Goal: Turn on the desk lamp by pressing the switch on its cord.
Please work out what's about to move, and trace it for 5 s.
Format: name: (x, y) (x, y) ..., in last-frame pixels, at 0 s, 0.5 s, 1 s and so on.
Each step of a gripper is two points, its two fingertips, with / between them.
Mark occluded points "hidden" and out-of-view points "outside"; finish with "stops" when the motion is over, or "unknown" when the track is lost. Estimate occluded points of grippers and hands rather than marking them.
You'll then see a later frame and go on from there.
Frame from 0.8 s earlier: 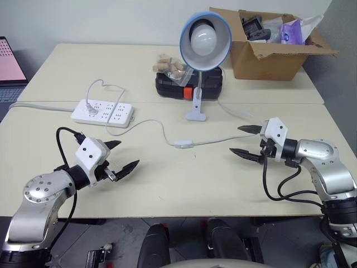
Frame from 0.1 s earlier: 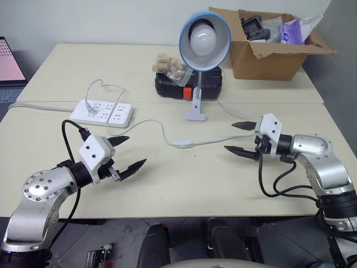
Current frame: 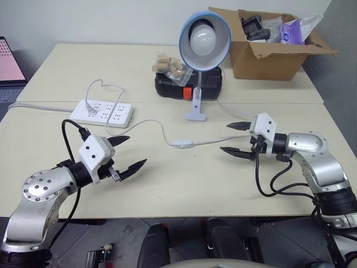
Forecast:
white inline cord switch: (184, 144) (184, 144) (184, 144) (185, 143) (186, 146) (187, 151) (186, 151) (186, 151) (186, 150) (185, 148) (184, 144)
left gripper: (131, 137)/(147, 159) (134, 140)/(150, 163) (135, 141)/(151, 164) (140, 137)/(155, 161) (155, 137)/(167, 161) (175, 140)/(183, 165) (183, 141)/(190, 163) (184, 147)/(190, 159) (180, 147)/(185, 158) (170, 142)/(176, 159) (157, 141)/(164, 161)
right gripper: (226, 126)/(219, 147) (200, 133)/(197, 153) (188, 138)/(188, 153) (189, 140)/(189, 148) (191, 142)/(190, 149) (192, 147)/(191, 154) (191, 147)/(190, 154) (191, 147)/(190, 155) (191, 146)/(190, 154) (190, 145)/(190, 152) (189, 140)/(187, 147)

